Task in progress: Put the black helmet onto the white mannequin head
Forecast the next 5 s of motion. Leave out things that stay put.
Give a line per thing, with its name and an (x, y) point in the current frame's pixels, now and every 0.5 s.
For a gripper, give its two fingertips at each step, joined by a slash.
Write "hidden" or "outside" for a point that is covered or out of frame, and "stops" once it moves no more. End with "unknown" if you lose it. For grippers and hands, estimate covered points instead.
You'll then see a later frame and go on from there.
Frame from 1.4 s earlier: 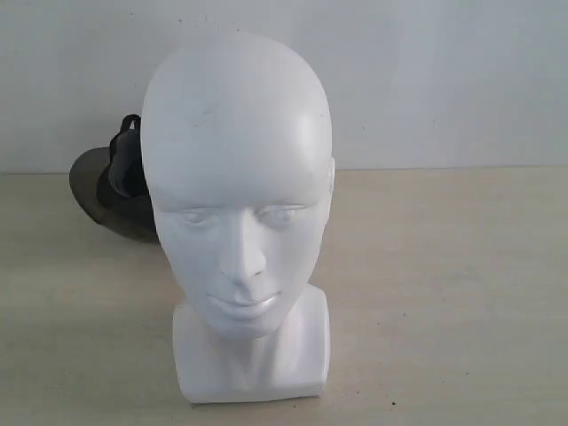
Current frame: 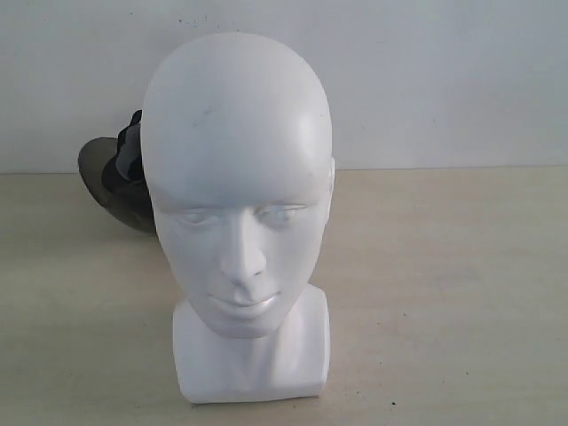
black helmet with tinted visor: (169, 179) (166, 181) (163, 184) (163, 185) (163, 185) (164, 185) (146, 188) (116, 195) (88, 211) (68, 266) (49, 321)
left gripper: outside outside outside outside outside (147, 213)/(140, 236) (134, 215)/(127, 237) (113, 218)/(105, 240) (88, 236)/(79, 257) (51, 313)/(42, 335) (13, 391)/(4, 413)

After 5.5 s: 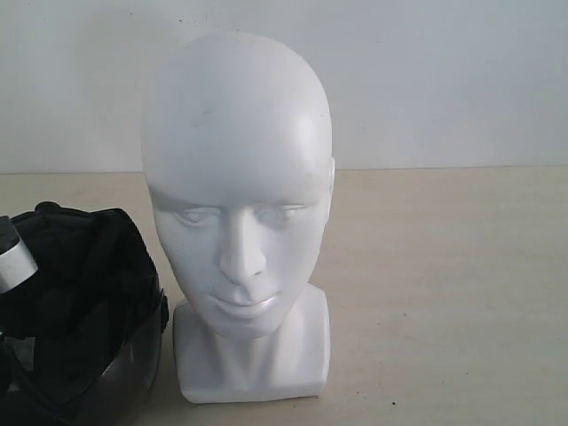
black helmet with tinted visor: (51, 323) (51, 330) (54, 331) (54, 327) (52, 327) (51, 328) (50, 326) (48, 326) (31, 324) (14, 327) (17, 329)
left gripper: (15, 392)/(6, 414) (36, 398)/(23, 420) (88, 318)/(62, 347) (102, 265)/(75, 318) (111, 251)/(78, 315) (136, 292)/(99, 326) (159, 324)/(122, 333) (172, 345)/(132, 349) (145, 374)/(105, 373) (107, 394)/(69, 384) (83, 401)/(52, 381)

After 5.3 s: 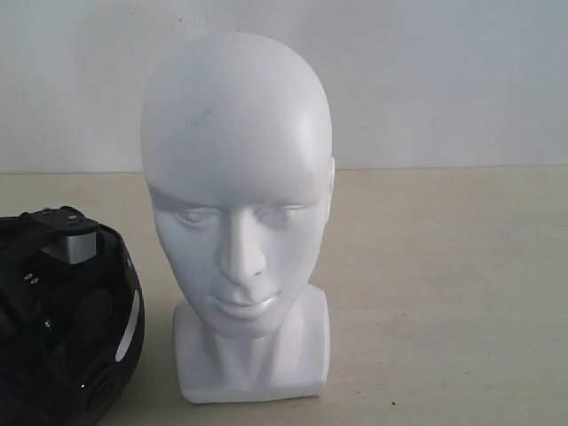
black helmet with tinted visor: (21, 330) (22, 330) (23, 329) (24, 328) (28, 323) (30, 282) (0, 209) hidden hidden hidden hidden
left gripper: (71, 404)/(44, 377) (90, 404)/(60, 380) (109, 405)/(76, 384) (123, 406)/(89, 386) (108, 392)/(85, 372) (71, 333)/(58, 315) outside outside outside outside outside

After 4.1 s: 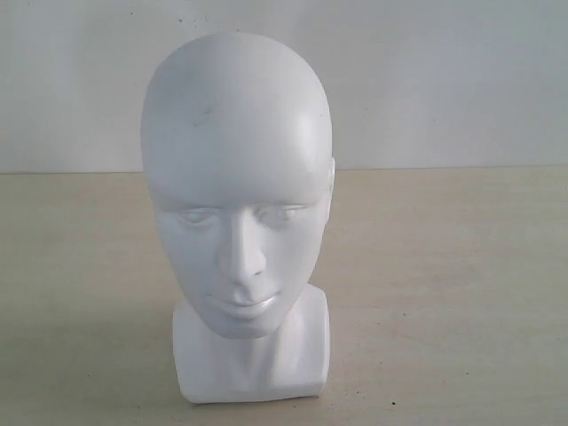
black helmet with tinted visor: hidden hidden hidden hidden (89, 0) (106, 0) (114, 0) (181, 0) (263, 0) (330, 0) (318, 0)

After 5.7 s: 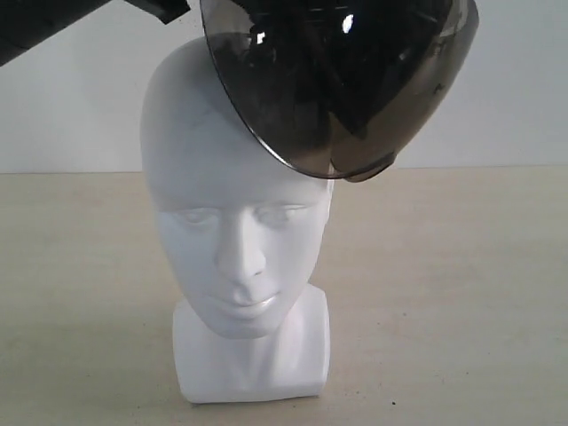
black helmet with tinted visor: (307, 16) (300, 40) (286, 58) (276, 70) (266, 81) (257, 96) (246, 114) (239, 122) (235, 128) (233, 135) (240, 144)
left gripper: (253, 0)/(244, 0) (244, 0)/(235, 0) (226, 0)/(219, 3) (217, 6)/(211, 13) (208, 11)/(202, 24) (204, 24)/(199, 39) (205, 52)/(199, 65) (198, 70)/(192, 82) (196, 101)/(189, 109) (201, 144)/(190, 146) (172, 229)/(157, 224)

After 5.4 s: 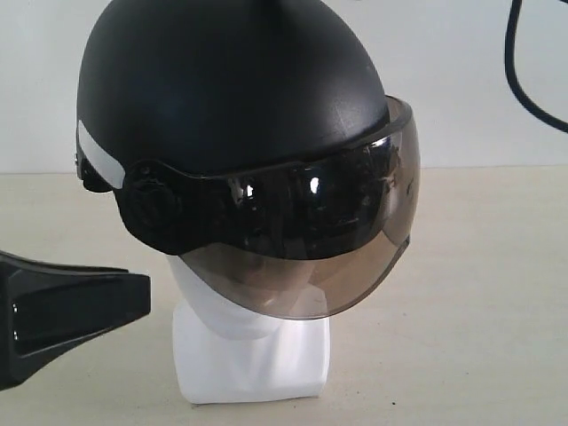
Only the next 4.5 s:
left gripper: (149, 297)/(131, 286) (71, 250)/(61, 237) (16, 122)/(4, 102) (68, 149)/(60, 137) (67, 149)/(60, 138) (71, 155)/(66, 144) (75, 179)/(78, 162) (77, 203)/(86, 176) (34, 177)/(32, 157) (11, 249)/(53, 183)
right gripper: outside outside outside (377, 2)/(382, 13) (384, 33)/(389, 47) (384, 56)/(391, 72) (378, 68)/(386, 85) (378, 81)/(387, 98) (379, 90)/(390, 109) (380, 92)/(390, 111)

